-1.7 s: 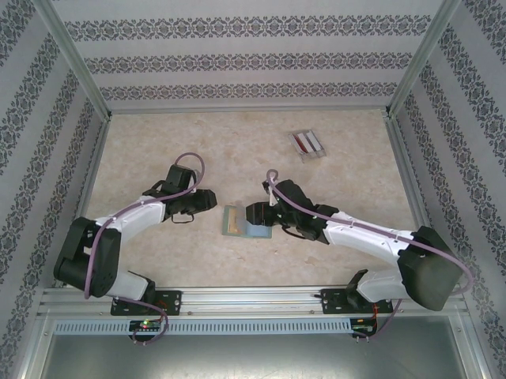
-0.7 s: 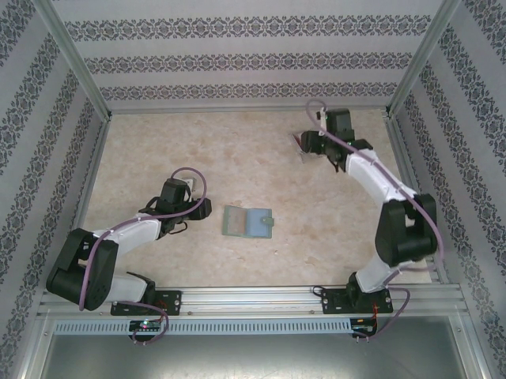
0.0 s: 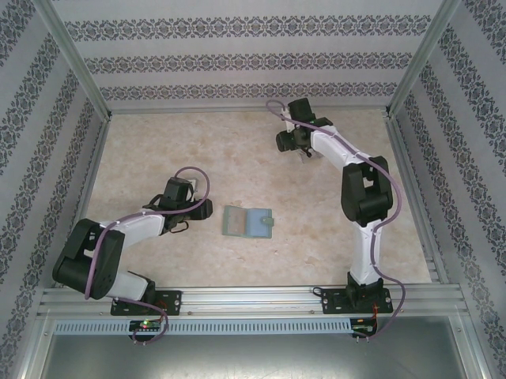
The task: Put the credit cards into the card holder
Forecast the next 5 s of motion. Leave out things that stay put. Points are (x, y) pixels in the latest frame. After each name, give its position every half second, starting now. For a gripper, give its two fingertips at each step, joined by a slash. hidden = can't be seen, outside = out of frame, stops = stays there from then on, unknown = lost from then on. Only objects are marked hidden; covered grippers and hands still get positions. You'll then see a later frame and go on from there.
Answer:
clear plastic card tray: (307, 145) (307, 145) (306, 153) (302, 170) (300, 179) (300, 179) (300, 179) (300, 179) (300, 179) (301, 179) (305, 178)
robot's left gripper: (195, 207)/(209, 207) (198, 207)/(212, 207) (200, 206)/(213, 206) (201, 206)/(214, 205) (202, 205)/(214, 205) (203, 205)/(215, 204) (205, 204)/(217, 203) stops
robot's right gripper: (284, 143)/(297, 140) (291, 148)/(301, 145) (294, 148)/(297, 147) (289, 175)/(294, 173) (282, 179)/(292, 176) (290, 172)/(300, 167) (294, 171)/(305, 165) (291, 172)/(303, 166) (282, 177)/(295, 171) (288, 180)/(301, 173) (293, 176)/(303, 171)

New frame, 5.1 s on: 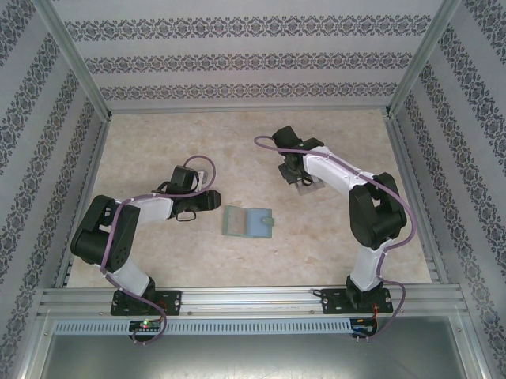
robot's left gripper: (208, 202)/(220, 201) (208, 202)/(220, 201) (209, 201)/(220, 201) (209, 201)/(221, 200) (210, 201)/(222, 200) (219, 203)/(226, 203) (227, 210)/(233, 210) (227, 213)/(230, 213) stops
robot's right gripper: (294, 175)/(303, 171) (298, 174)/(311, 168) (298, 177)/(311, 170) (302, 171)/(314, 166) (304, 170)/(307, 168) (300, 172)/(300, 172) (263, 212)/(264, 212) (257, 224)/(257, 225) stops

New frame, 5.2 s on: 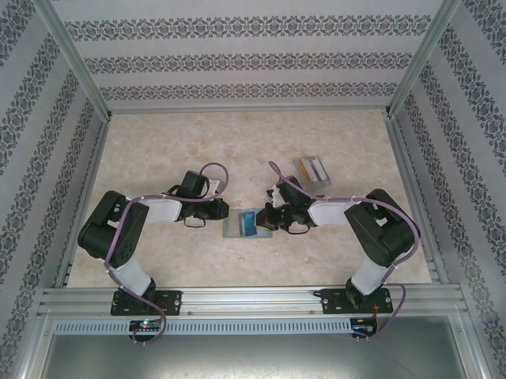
blue credit card: (247, 223) (247, 223) (242, 223) (232, 223) (232, 223) (232, 223) (232, 224) (228, 224) stops
robot's left gripper: (227, 213)/(229, 213) (227, 213)/(229, 213) (227, 212)/(229, 213) (222, 212)/(225, 212) (218, 217)/(224, 217) (222, 225)/(223, 225) (219, 227)/(220, 226) stops
robot's right gripper: (255, 224)/(255, 225) (254, 223)/(255, 223) (250, 223)/(250, 224) (238, 223)/(241, 225) (241, 226)/(244, 227) (241, 227)/(241, 227) (247, 223)/(254, 225) (252, 232)/(260, 234) (248, 232)/(257, 233) (242, 228)/(249, 229) (237, 226)/(243, 227)

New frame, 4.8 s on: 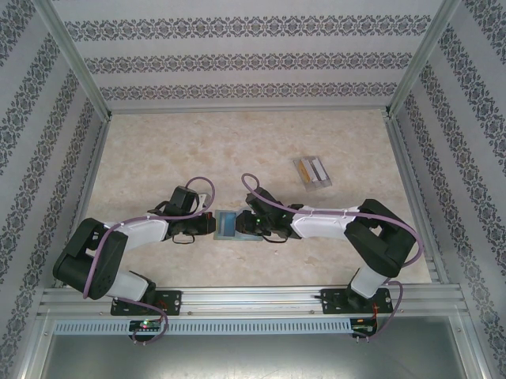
orange credit card: (304, 171) (304, 171) (304, 171) (304, 171) hidden (304, 171) hidden hidden (307, 167) hidden (298, 162)
robot's left gripper: (216, 226)/(216, 226) (215, 226)/(216, 226) (204, 223)/(211, 223) (196, 223)/(206, 222) (196, 224)/(208, 224) (196, 225)/(209, 224) stops
robot's right gripper: (238, 226)/(243, 226) (232, 226)/(240, 227) (226, 224)/(234, 225) (220, 220)/(232, 221) (282, 168)/(299, 168) (305, 173)/(323, 171) (306, 177)/(323, 173) (311, 170)/(328, 166) (314, 167)/(322, 166) (313, 167)/(313, 166) (301, 166)/(302, 166)

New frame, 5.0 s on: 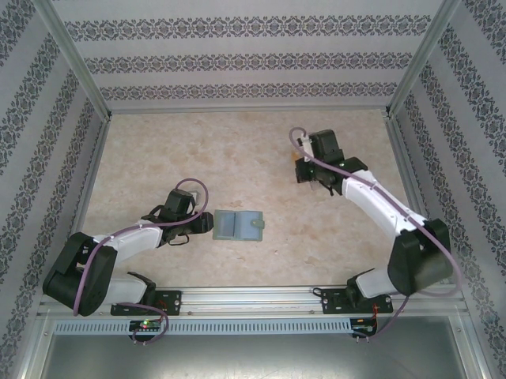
orange credit card: (298, 162) (269, 196) (240, 230) (244, 227) (244, 225) (242, 224) (240, 222) (240, 221) (238, 219) stops
robot's right gripper: (300, 167)/(301, 167) (262, 222)/(262, 222) (247, 232)/(247, 233) (251, 228)/(251, 228) (251, 229)/(252, 229) (248, 226)/(248, 226) (246, 224)/(247, 224) stops

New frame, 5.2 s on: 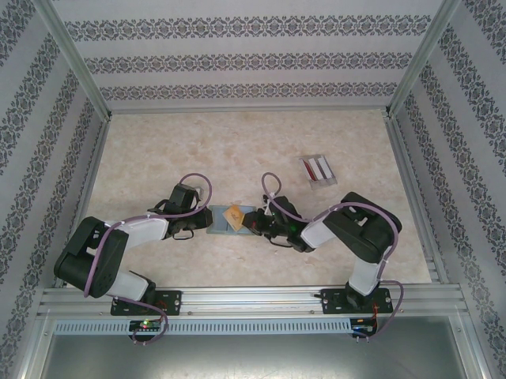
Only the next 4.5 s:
orange credit card: (234, 217) (231, 216) (232, 215) (231, 216) (228, 217) (225, 217) (222, 217) stops
robot's right gripper: (241, 221)/(241, 221) (236, 221)/(237, 222) (240, 220)/(241, 220) (230, 221)/(234, 224) (238, 225)/(241, 226) (233, 227)/(233, 227) (229, 225)/(235, 228) (231, 223)/(234, 224) (229, 223)/(230, 223) (224, 221)/(228, 222)

